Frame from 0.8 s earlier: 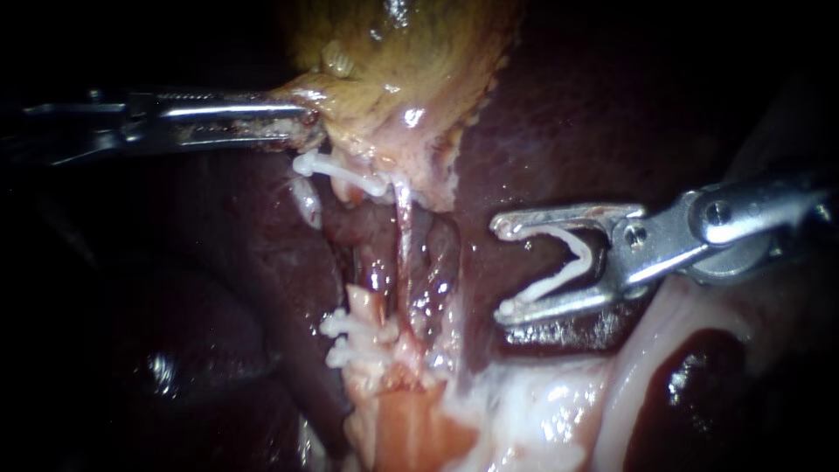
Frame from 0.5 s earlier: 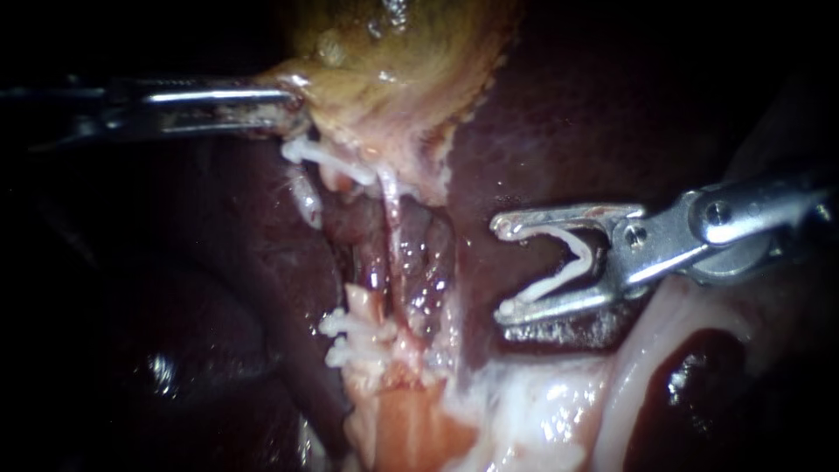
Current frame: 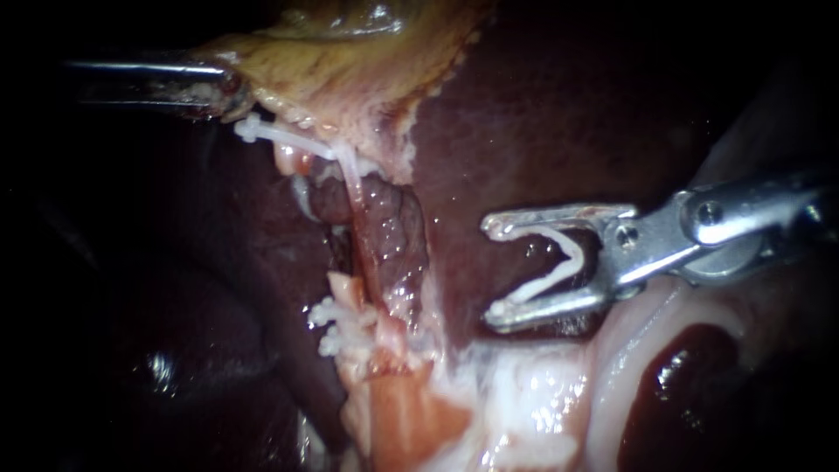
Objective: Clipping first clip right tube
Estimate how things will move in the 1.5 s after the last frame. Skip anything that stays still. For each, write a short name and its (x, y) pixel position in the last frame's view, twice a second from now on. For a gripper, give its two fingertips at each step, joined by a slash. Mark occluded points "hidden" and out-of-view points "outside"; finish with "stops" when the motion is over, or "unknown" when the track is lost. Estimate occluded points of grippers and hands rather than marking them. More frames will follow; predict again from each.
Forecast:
open white surgical clip: (541, 269) (443, 275) (416, 317) (388, 359)
thin reddish tube: (366, 240) (366, 243) (362, 250) (359, 258)
right gripper: (484, 224)/(488, 319) (392, 237)/(387, 324) (358, 283)/(360, 369) (324, 329)/(333, 414)

